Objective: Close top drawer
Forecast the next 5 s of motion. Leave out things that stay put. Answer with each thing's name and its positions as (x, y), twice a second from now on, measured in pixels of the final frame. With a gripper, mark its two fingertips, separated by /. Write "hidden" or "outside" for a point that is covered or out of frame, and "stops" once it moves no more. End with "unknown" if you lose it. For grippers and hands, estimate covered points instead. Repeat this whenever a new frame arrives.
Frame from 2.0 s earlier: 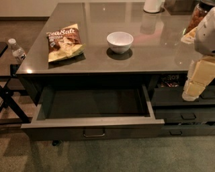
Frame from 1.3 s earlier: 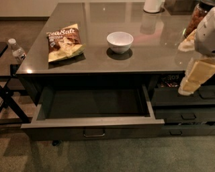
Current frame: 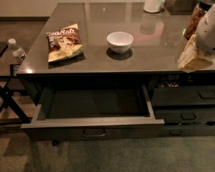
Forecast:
dark gray drawer: (93, 111) (93, 111) (93, 111) (93, 111) (93, 111) (93, 111) (93, 111) (93, 111) (93, 111) (94, 109) (94, 106)
robot gripper with yellow fingers: (179, 64)/(181, 68) (173, 82)/(175, 86) (168, 101)/(169, 105) (165, 107)/(166, 110) (159, 123)/(160, 126) (153, 136)/(154, 139) (148, 141)/(149, 144) (142, 140)/(143, 143) (140, 136)/(141, 139) (139, 132)/(140, 135) (135, 125)/(136, 129)

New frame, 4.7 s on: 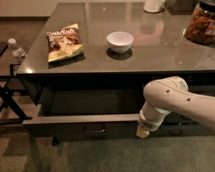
dark gray drawer: (94, 108) (94, 105) (94, 102) (94, 99) (94, 95) (95, 91) (95, 88) stops
robot gripper with yellow fingers: (138, 130)/(139, 134) (134, 123)/(135, 126) (131, 118)/(132, 121) (130, 112)/(130, 120) (132, 105)/(128, 126) (135, 98)/(127, 132) (135, 97)/(126, 133) (134, 102)/(127, 129) (129, 114)/(129, 119) (127, 110)/(128, 114) (125, 105)/(125, 108)

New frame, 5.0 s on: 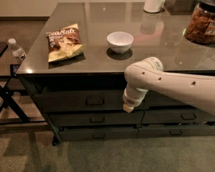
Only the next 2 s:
robot gripper with yellow fingers: (125, 105)/(125, 108) (124, 102)/(125, 105) (123, 101)/(124, 104) (124, 98)/(123, 109) (128, 88)/(120, 121)

